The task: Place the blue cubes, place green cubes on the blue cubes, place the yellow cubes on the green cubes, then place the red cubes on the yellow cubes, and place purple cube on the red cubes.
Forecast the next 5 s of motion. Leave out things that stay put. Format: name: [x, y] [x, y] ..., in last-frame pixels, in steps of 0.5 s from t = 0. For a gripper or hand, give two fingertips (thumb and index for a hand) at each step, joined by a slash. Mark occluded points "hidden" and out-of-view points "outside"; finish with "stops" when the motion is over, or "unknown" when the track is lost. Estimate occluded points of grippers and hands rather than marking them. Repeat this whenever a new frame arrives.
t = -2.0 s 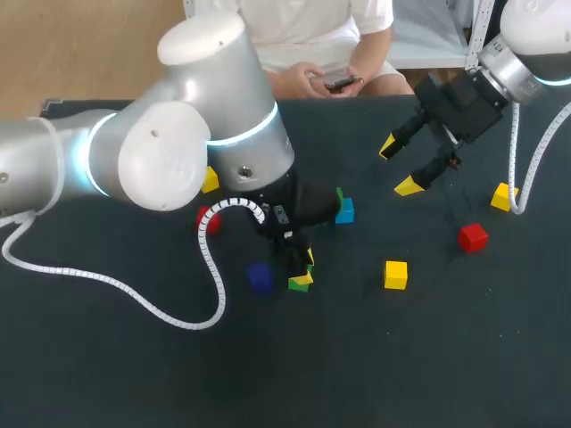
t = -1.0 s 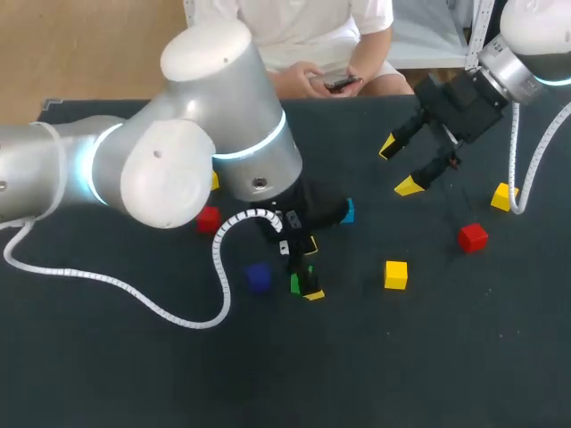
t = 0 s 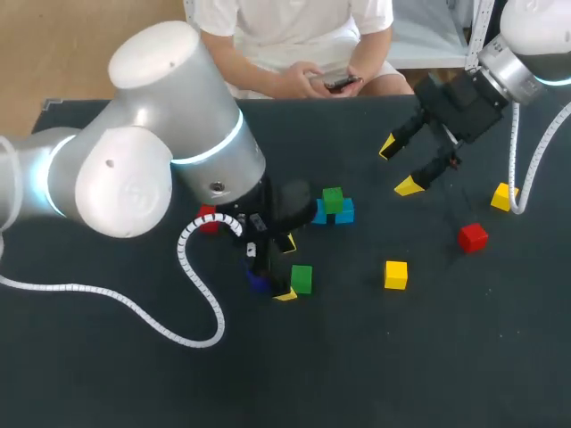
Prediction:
green cube: [302, 280] [302, 280] [302, 280] [302, 280] [302, 279] [302, 277] [291, 267] [292, 240] [295, 221] [298, 205] [298, 204]
hand on the left: [322, 73]/[330, 95] [319, 75]/[326, 96] [316, 77]/[321, 97] outside outside [316, 43]/[325, 54] outside outside outside outside outside
hand on the right: [348, 70]/[334, 94] [348, 74]/[334, 95] [347, 78]/[334, 97] outside outside [298, 2]/[290, 11] outside outside outside outside outside
robot's left gripper: [289, 251]/[290, 295] [294, 252]/[294, 293] [296, 252]/[297, 293] [297, 254]/[298, 295] [297, 255]/[298, 295] [296, 268]/[297, 282] [285, 261]/[287, 275] [283, 232]/[286, 245] [288, 213]/[291, 226] [293, 197]/[294, 211] [292, 196]/[293, 210]

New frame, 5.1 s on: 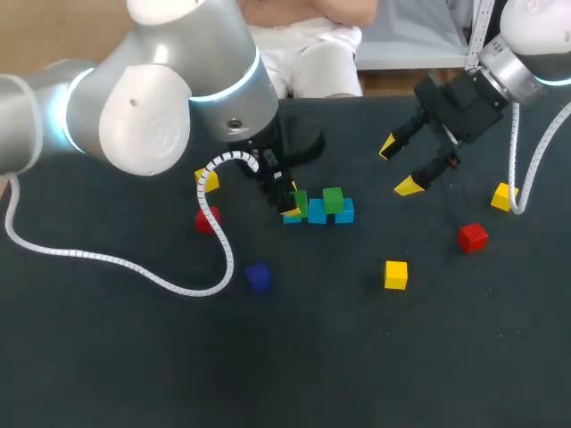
robot's left gripper: [292, 196]/[293, 210] [291, 196]/[293, 210] [294, 191]/[296, 204] [299, 193]/[301, 205] [301, 191]/[303, 203] [301, 197]/[302, 209] stops

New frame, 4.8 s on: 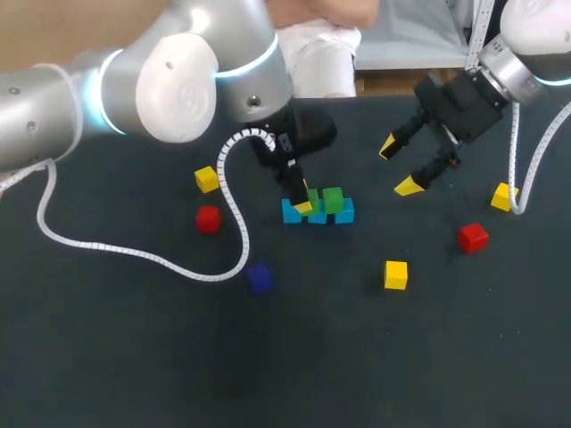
robot's left gripper: [303, 196]/[305, 207] [303, 195]/[304, 207] [303, 195]/[305, 207] [301, 194]/[303, 206] [301, 193]/[303, 205] [301, 193]/[303, 204] [301, 191]/[303, 202] [301, 187]/[302, 199] [302, 183]/[303, 196] [302, 189]/[304, 201] [303, 193]/[305, 206]

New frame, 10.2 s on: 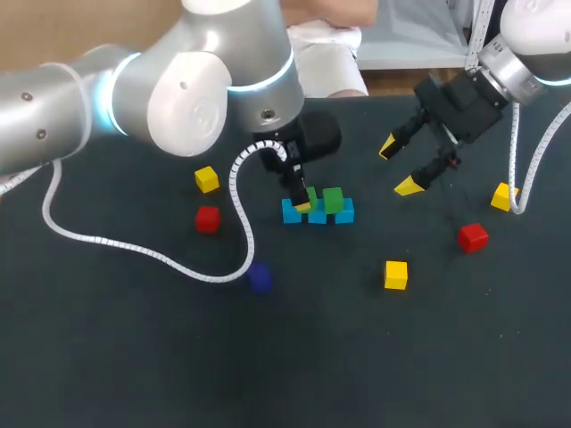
robot's left gripper: [300, 193]/[303, 206] [300, 192]/[303, 205] [299, 184]/[306, 213] [297, 172]/[306, 211] [281, 168]/[291, 209] [273, 161]/[280, 207] [265, 157]/[269, 205] [250, 160]/[251, 209] [242, 161]/[241, 206] [245, 158]/[243, 202] [243, 153]/[241, 197]

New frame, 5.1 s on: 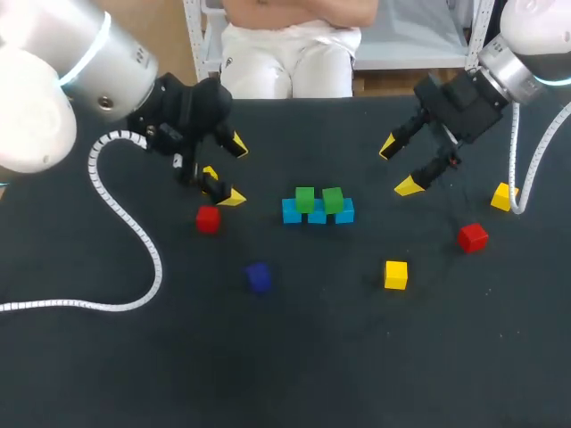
robot's right gripper: [397, 191]/[384, 158] [397, 191]/[384, 158] [398, 191]/[384, 158] [397, 191]/[384, 158] [397, 199]/[383, 166] [416, 244]/[406, 210] [426, 285]/[416, 246] [428, 308]/[416, 261] [411, 307]/[399, 261] [403, 301]/[394, 257] [412, 302]/[405, 258]

